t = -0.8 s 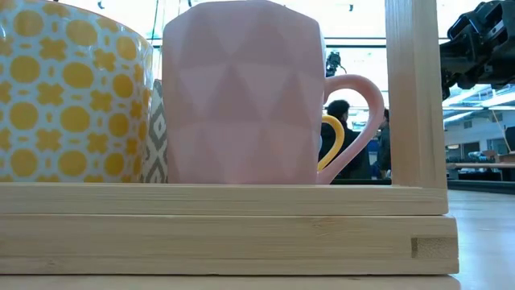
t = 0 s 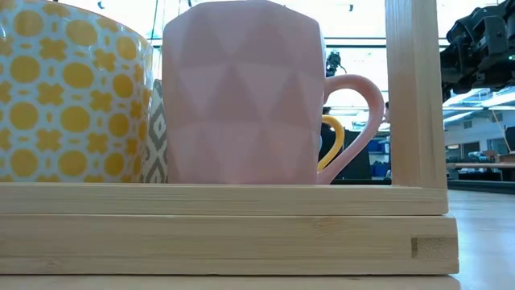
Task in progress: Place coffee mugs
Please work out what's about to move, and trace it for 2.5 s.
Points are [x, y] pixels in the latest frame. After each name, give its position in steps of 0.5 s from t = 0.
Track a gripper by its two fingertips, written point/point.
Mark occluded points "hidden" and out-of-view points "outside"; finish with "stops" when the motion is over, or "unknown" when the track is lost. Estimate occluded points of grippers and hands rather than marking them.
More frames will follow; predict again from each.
robot's left gripper: [130, 90]/[117, 82] [132, 80]/[119, 71] [132, 78]/[119, 68] stops

